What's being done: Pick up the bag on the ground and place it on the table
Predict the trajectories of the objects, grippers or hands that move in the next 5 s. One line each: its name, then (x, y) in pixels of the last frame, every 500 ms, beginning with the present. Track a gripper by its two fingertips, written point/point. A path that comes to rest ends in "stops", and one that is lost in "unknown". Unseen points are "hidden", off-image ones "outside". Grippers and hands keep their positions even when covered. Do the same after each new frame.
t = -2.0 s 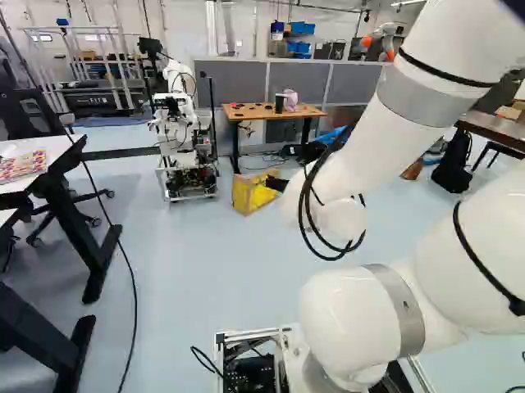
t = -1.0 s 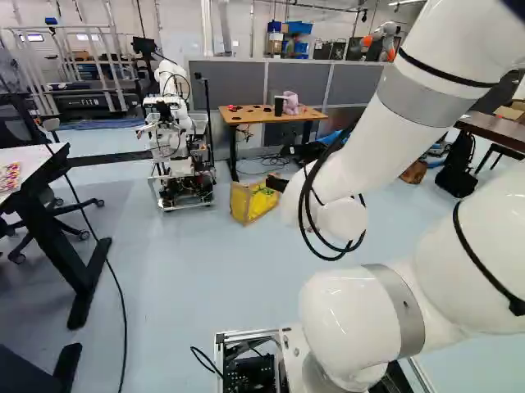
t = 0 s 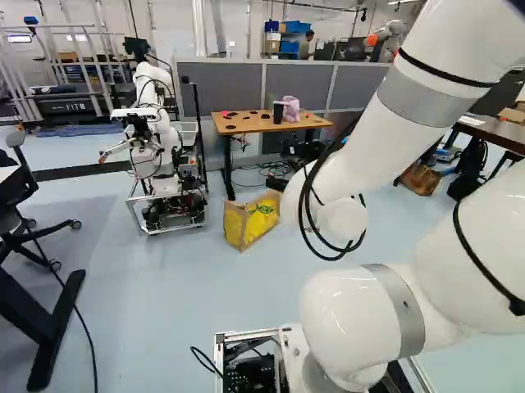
yellow lemon-print tote bag: (253, 220) (254, 238) (254, 256) (255, 266) (255, 271) (256, 277) stops
robot's right gripper: (272, 178)/(308, 176) (272, 178)/(308, 176) (272, 178)/(308, 176) (272, 178)/(308, 176) (272, 176)/(307, 175) (267, 180)/(300, 178) (262, 190)/(294, 188) (262, 205)/(292, 202) (260, 220)/(290, 216) (257, 233)/(286, 228) (253, 239)/(282, 233)

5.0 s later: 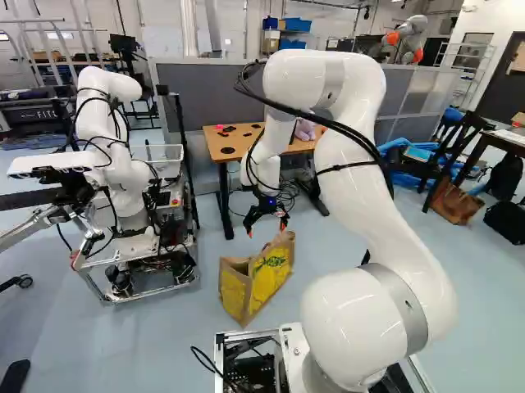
robot's right gripper: (253, 239)/(282, 233) (248, 237)/(275, 231) (247, 240)/(274, 236) (247, 243)/(274, 244) (248, 246)/(273, 251) (249, 249)/(271, 259) (249, 253)/(270, 264) (249, 257)/(270, 269) (249, 262)/(269, 273) (249, 266)/(269, 277) (250, 270)/(267, 281)

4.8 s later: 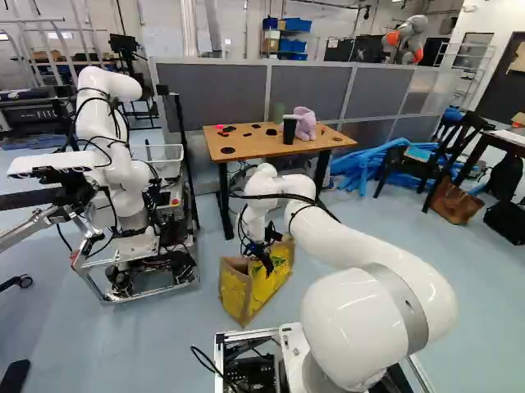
yellow lemon-print tote bag: (256, 278) (257, 280) (256, 277) (256, 273) (256, 269) (258, 265) (260, 259) (262, 255) (262, 250) (263, 243) (263, 236)
robot's right gripper: (249, 268)/(269, 280) (254, 275)/(263, 280) (258, 275)/(259, 275) (258, 271)/(259, 271) (259, 266)/(260, 267) (259, 262)/(260, 263) (259, 258)/(260, 258) (259, 253)/(260, 254) (260, 248)/(260, 249) (260, 242)/(260, 243) (260, 235)/(261, 236)

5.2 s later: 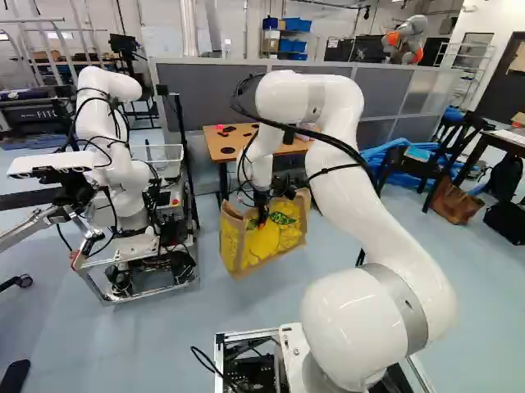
yellow lemon-print tote bag: (263, 233) (264, 224) (265, 216) (266, 209) (266, 201) (267, 194) (268, 186) (269, 178) (271, 170) (272, 162) (273, 153)
robot's right gripper: (260, 232)/(261, 233) (260, 223)/(261, 224) (261, 216)/(261, 216) (261, 208)/(262, 208) (262, 200)/(262, 200) (263, 192)/(263, 193) (264, 185)/(264, 186) (265, 177)/(265, 178) (266, 170)/(267, 170) (267, 161)/(268, 162) (268, 153)/(269, 153)

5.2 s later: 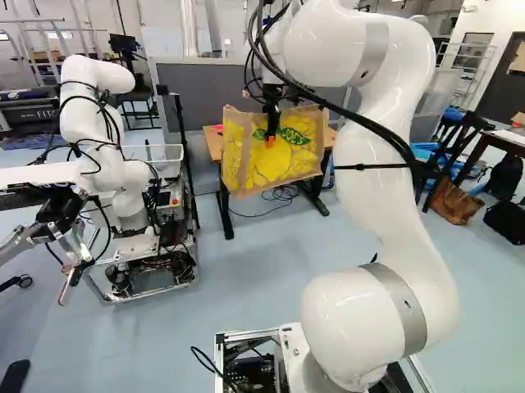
yellow lemon-print tote bag: (274, 150) (274, 140) (276, 131) (276, 120) stops
robot's right gripper: (269, 149)/(269, 150) (270, 140)/(271, 141) (271, 130)/(272, 131) (272, 120)/(272, 121) (272, 115)/(272, 115) stops

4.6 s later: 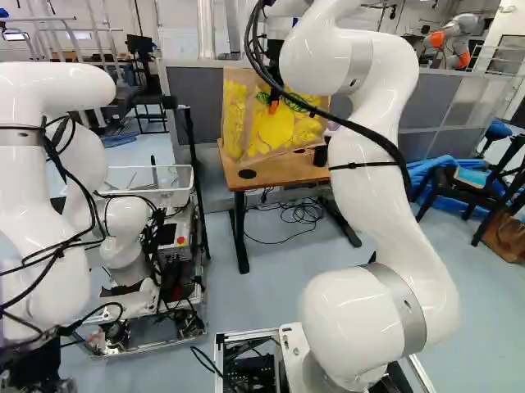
yellow lemon-print tote bag: (274, 115) (274, 118) (274, 121) (273, 129) (272, 138) (270, 144) (269, 151) stops
robot's right gripper: (271, 115)/(272, 115) (271, 115)/(272, 115) (271, 119)/(272, 120) (270, 128)/(271, 128) (268, 134)/(268, 135) (266, 140)/(266, 141) (265, 147)/(266, 148) (265, 153)/(265, 154) (263, 151)/(267, 155) (261, 137)/(271, 148) (261, 129)/(272, 141)

